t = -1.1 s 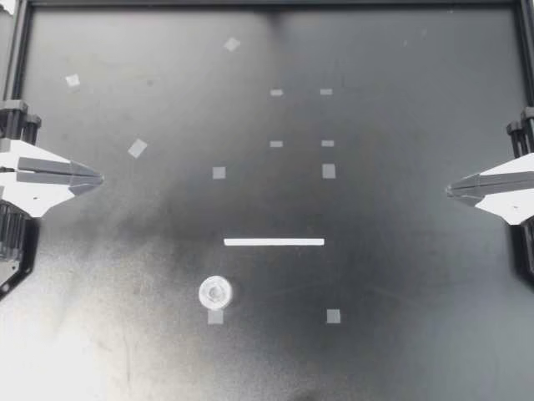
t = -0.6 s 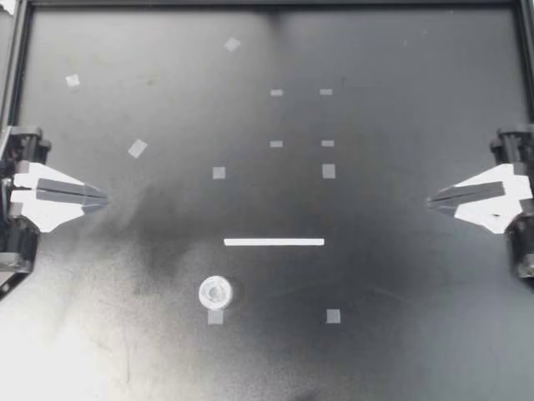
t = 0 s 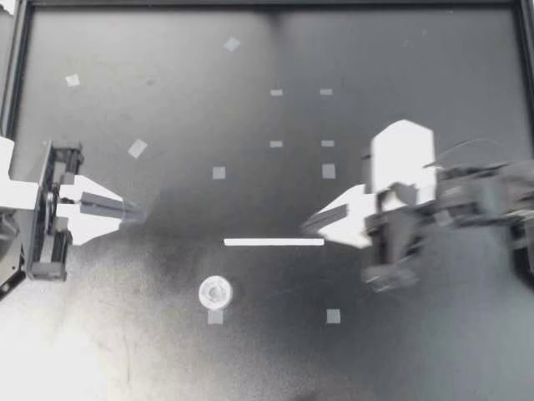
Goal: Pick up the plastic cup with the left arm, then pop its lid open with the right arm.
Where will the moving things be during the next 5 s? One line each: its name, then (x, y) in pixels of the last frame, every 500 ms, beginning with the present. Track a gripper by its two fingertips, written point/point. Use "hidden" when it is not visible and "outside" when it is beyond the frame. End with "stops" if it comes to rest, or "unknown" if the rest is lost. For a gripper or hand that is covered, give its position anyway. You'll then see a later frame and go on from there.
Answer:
clear plastic cup: (215, 293) (215, 293) (215, 293) (215, 293) (215, 293) (217, 295) (219, 299) (221, 301) (222, 297) (233, 261) (243, 227)
clear round plastic lid: (215, 292) (215, 292) (215, 292) (215, 292) (215, 292) (219, 294) (224, 298) (229, 300) (231, 296) (238, 260) (246, 225)
robot's left gripper: (133, 213)/(132, 218) (151, 238)/(148, 258) (175, 255)/(167, 295) (196, 270)/(188, 312) (204, 271)/(195, 316) (209, 272)/(200, 318) (216, 273)/(209, 319) (216, 278)/(210, 315) (215, 288)/(212, 304) (224, 267)/(221, 283) (232, 215)/(232, 234)
robot's right gripper: (311, 226)/(311, 226) (252, 266)/(252, 266) (235, 277)/(235, 277) (232, 287)/(232, 287) (227, 289)/(227, 289) (231, 289)/(231, 289) (237, 290)/(237, 290) (239, 290)/(239, 290) (246, 290)/(246, 290) (293, 273)/(293, 271) (294, 228)/(289, 221)

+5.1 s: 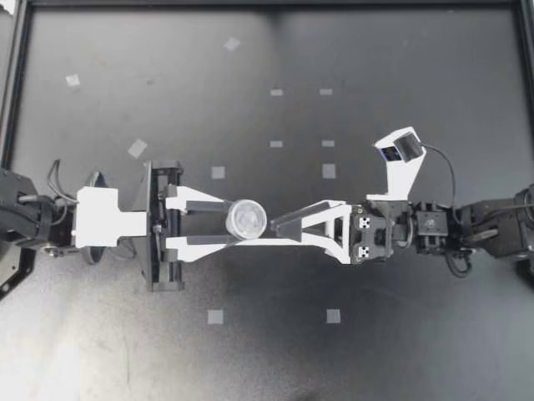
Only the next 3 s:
clear round plastic lid: (248, 219) (245, 221) (258, 211) (299, 177) (298, 165) stops
robot's left gripper: (236, 216)/(236, 234) (237, 218)/(237, 237) (239, 228)/(238, 246) (236, 223)/(235, 241) stops
robot's right gripper: (290, 226)/(281, 220) (284, 229)/(270, 221) (325, 200)/(297, 172) (315, 241)/(304, 182) (312, 246)/(302, 182) stops

